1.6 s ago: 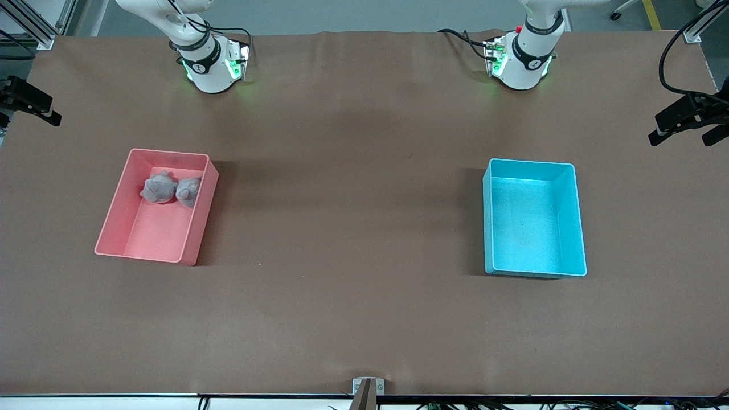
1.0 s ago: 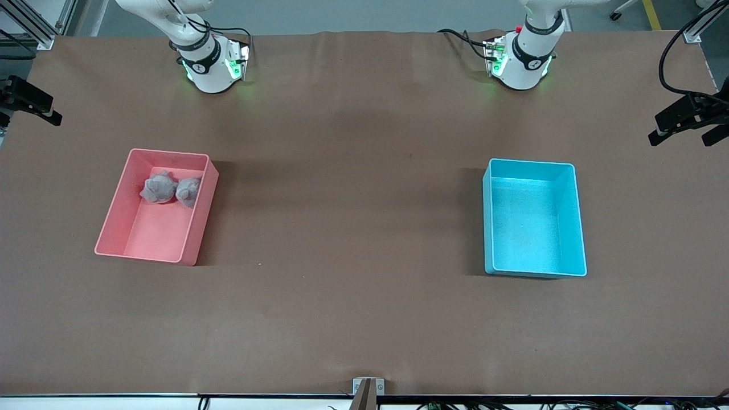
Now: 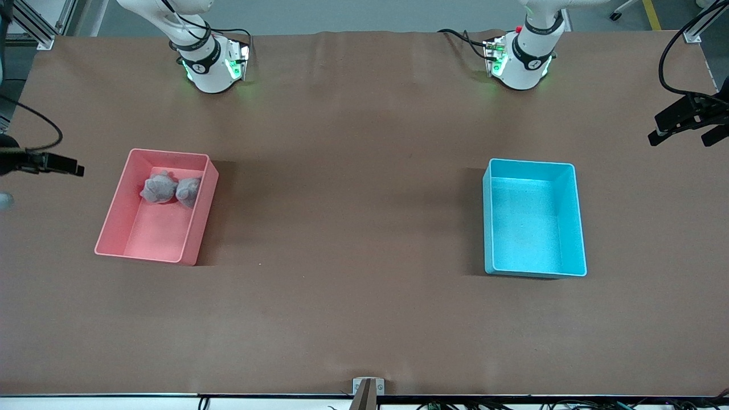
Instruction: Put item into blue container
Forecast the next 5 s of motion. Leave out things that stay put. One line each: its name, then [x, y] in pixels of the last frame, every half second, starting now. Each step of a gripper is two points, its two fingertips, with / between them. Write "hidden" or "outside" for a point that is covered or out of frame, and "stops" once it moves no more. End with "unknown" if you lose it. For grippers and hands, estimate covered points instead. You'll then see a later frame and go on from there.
gray plush toy: [158, 189] [158, 189] [158, 189] [158, 189] [158, 189] [161, 186] [164, 181] [166, 178] stops
robot's right gripper: [41, 169]/[82, 171] [83, 198]/[118, 201] [122, 195]/[151, 199] [133, 191]/[161, 195] [142, 191]/[169, 194] [149, 189]/[176, 193] [151, 189]/[177, 192] [156, 180]/[181, 184] [158, 178]/[183, 183] [160, 177]/[183, 181] [166, 178]/[180, 181]

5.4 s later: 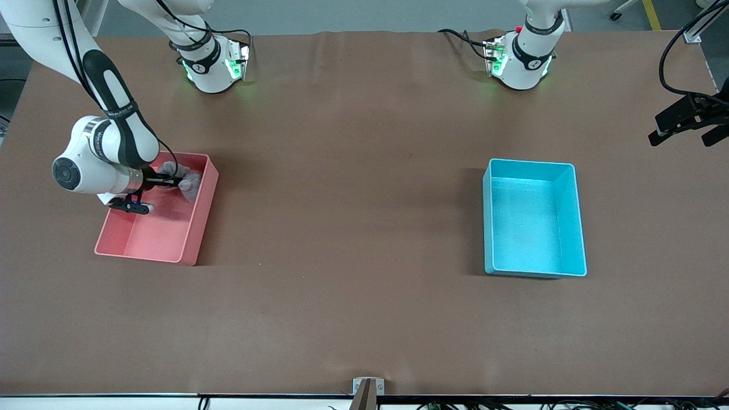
gray plush toy: [169, 175] [164, 178] [151, 180] [168, 182] [246, 185] [316, 191] [351, 200] [354, 210] [349, 214] stops
robot's left gripper: [652, 142]/[702, 142] [652, 142]/[702, 142] [652, 142]/[702, 142] [652, 142]/[702, 142] [652, 142]/[702, 142] [635, 166]/[683, 166] [600, 190]/[643, 192] [571, 193]/[612, 196] [523, 202]/[560, 201] [419, 191]/[455, 184] [365, 198]/[397, 192]
robot's right gripper: [169, 178]/[177, 180] [168, 179]/[175, 180] [151, 185]/[158, 186] [150, 187]/[158, 190] [237, 187]/[244, 192] [331, 190]/[337, 196] [342, 202]/[348, 207] [343, 210]/[355, 223] [306, 208]/[329, 229] [206, 201]/[232, 223] [168, 181]/[189, 205]

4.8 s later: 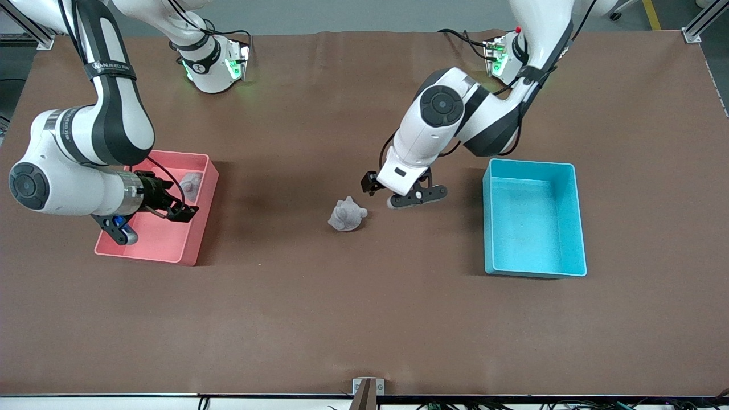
gray plush toy: [191, 187] [191, 187] [191, 187] [191, 187] [191, 186] [191, 183] [191, 182] [189, 182] [189, 182] [188, 183] [176, 187]
robot's left gripper: [371, 192]/[404, 186] [352, 202]/[384, 196] [336, 204]/[367, 201] [328, 207]/[359, 205] [328, 211]/[358, 211] [329, 213]/[359, 214] [330, 217]/[359, 219] [338, 222]/[350, 223] [348, 227]/[354, 227] [399, 222]/[406, 223] [477, 214]/[485, 215]
robot's right gripper: [172, 186]/[196, 209] [171, 179]/[190, 202] [167, 175]/[185, 197] [174, 173]/[192, 194] [178, 172]/[197, 193] [180, 172]/[198, 192] [181, 171]/[200, 191] [185, 174]/[199, 189] [189, 178]/[197, 185] [190, 181]/[194, 185] [162, 189]/[167, 193]

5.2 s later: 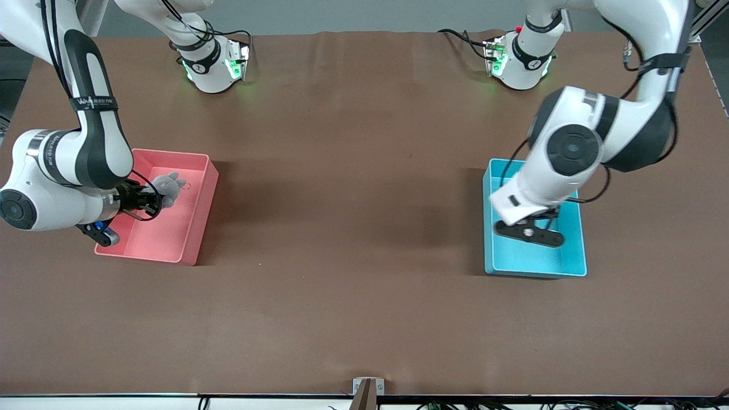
gray plush toy: [166, 189] [240, 190] [313, 201] [342, 213] [351, 218] stops
robot's left gripper: [514, 215]/[521, 217] [549, 216]/[556, 218] [540, 217]/[546, 219] [536, 218]/[547, 222] [528, 210]/[559, 223] [515, 200]/[550, 212] [458, 190]/[494, 196] [395, 192]/[430, 191] [357, 206]/[390, 206] [332, 213]/[364, 214] [332, 213]/[362, 217]
robot's right gripper: [157, 191]/[162, 195] [234, 186]/[239, 192] [305, 197]/[308, 203] [334, 210]/[336, 215] [345, 214]/[347, 219] [345, 211]/[353, 227] [309, 210]/[332, 230] [212, 213]/[246, 223] [130, 211]/[167, 216] [67, 205]/[106, 209] [54, 197]/[95, 200]

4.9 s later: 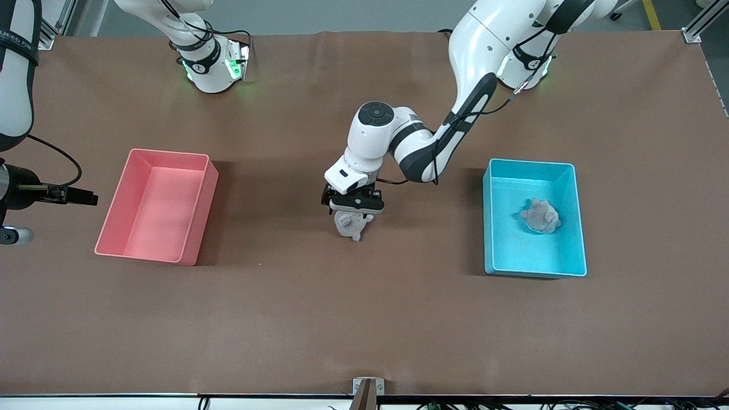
gray plush toy: [353, 221] [352, 222] [351, 225] [351, 227] hidden hidden hidden [518, 223] stops
robot's left gripper: [331, 212]/[362, 216] [338, 215]/[367, 221] [340, 221]/[361, 225] [345, 228]/[353, 230] [372, 229]/[381, 230] [454, 222]/[463, 224] [518, 221]/[526, 223] [513, 216]/[521, 219] [515, 221]/[522, 223] [513, 220]/[540, 229] [532, 219]/[567, 230]
robot's right gripper: [54, 197]/[95, 201] [50, 199]/[92, 202] [55, 199]/[96, 202] [56, 192]/[97, 195] [57, 192]/[98, 195] [58, 192]/[99, 194] [52, 175]/[94, 176] [43, 157]/[86, 158] [32, 141]/[76, 142] [23, 131]/[70, 132] [21, 122]/[68, 123]

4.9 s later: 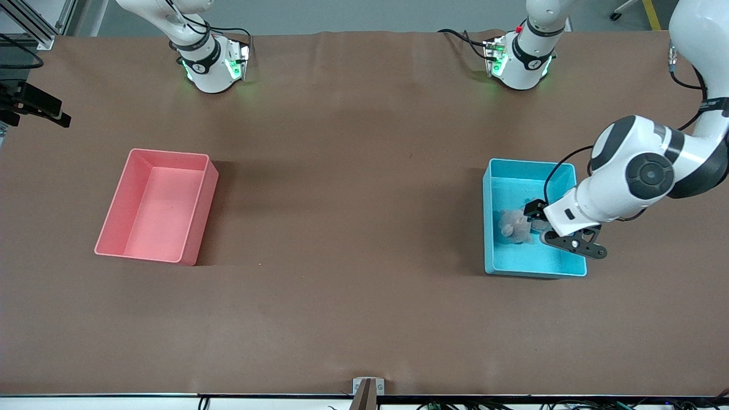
robot's left gripper: [530, 219]/[565, 230] [550, 213]/[587, 227] [577, 188]/[620, 198] [605, 183]/[648, 182] [621, 167]/[665, 163] [637, 163]/[686, 165] [642, 164]/[692, 165] [645, 166]/[694, 167] [637, 169]/[687, 171] stops
robot's right gripper: [21, 122]/[68, 123] [18, 124]/[67, 122] [19, 121]/[68, 119] [18, 115]/[66, 114] stops

